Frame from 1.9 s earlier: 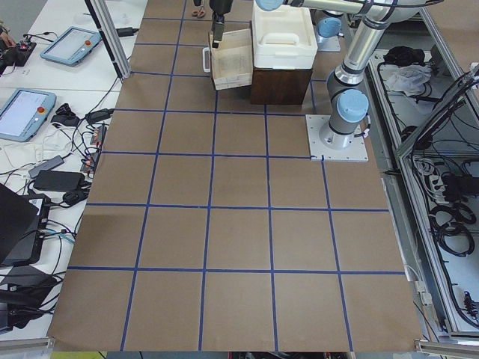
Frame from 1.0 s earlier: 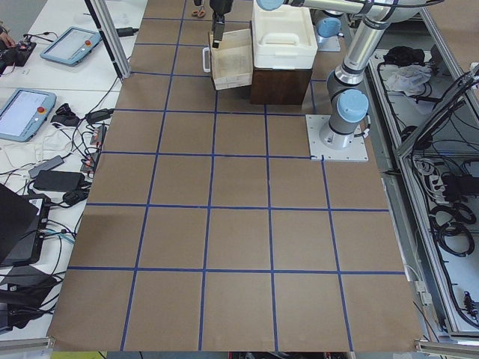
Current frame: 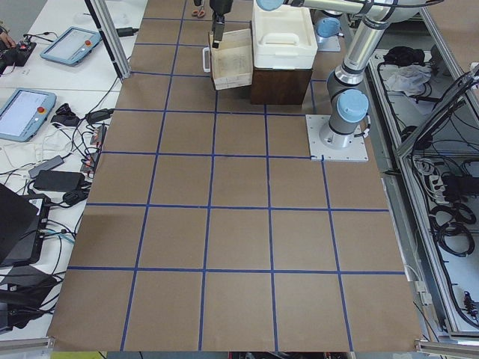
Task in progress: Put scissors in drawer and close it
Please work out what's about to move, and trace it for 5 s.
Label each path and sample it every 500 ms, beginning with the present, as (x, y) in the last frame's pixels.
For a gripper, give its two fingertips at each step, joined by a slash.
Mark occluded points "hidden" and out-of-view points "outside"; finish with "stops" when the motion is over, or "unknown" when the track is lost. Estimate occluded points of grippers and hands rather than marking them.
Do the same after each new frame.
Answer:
robot's right gripper: outside outside outside outside outside outside outside (208, 3)/outside (206, 5)/(193, 2) (208, 8)/(195, 6) (208, 10)/(196, 8)

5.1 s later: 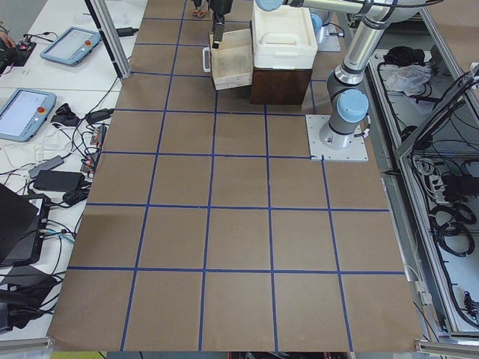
orange-handled scissors: (199, 11) (200, 11) (200, 7) hidden hidden (212, 7) (218, 20) (225, 38) (227, 48) (228, 56) (228, 61)
robot's right gripper: (208, 10)/(197, 9) (205, 11)/(200, 10) (204, 5)/(200, 5) outside outside (215, 1)/(209, 1) (226, 22)/(220, 23) (230, 39)/(225, 39) (231, 49)/(226, 50) (234, 54)/(222, 55) (236, 32)/(219, 28)

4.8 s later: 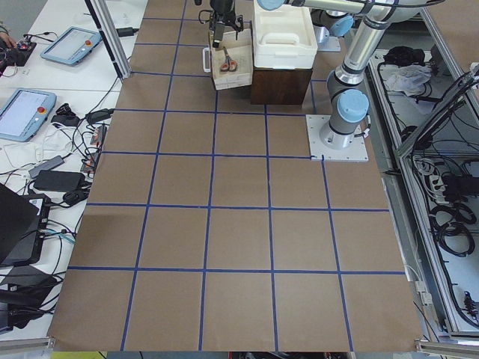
robot's left gripper: (215, 48)/(214, 33) (215, 49)/(214, 34) (211, 64)/(212, 49) (201, 66)/(202, 51) (189, 53)/(190, 38) (187, 60)/(188, 46) (192, 73)/(193, 60) (198, 82)/(198, 70) (205, 86)/(204, 74) (209, 83)/(208, 72) (211, 79)/(210, 67)
robot's right gripper: (235, 42)/(218, 41) (233, 17)/(219, 9) outside outside outside outside outside stops

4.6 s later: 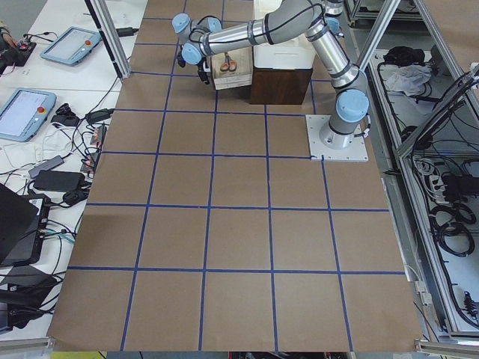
orange-handled scissors: (228, 61) (229, 60) (230, 58) (234, 57) (240, 58) hidden hidden hidden hidden hidden hidden
wooden drawer with white handle: (231, 59) (232, 58) (234, 56) (238, 56) (244, 56) (252, 56) (260, 55) (268, 55) stops
robot's left gripper: (209, 83)/(209, 71) (212, 79)/(210, 67) (212, 75)/(210, 63) (213, 75)/(212, 63) (217, 73)/(216, 62) (224, 71)/(224, 59) (237, 70)/(236, 58) (244, 68)/(244, 57) (234, 66)/(234, 55) (219, 54)/(219, 42) (224, 40)/(223, 27)

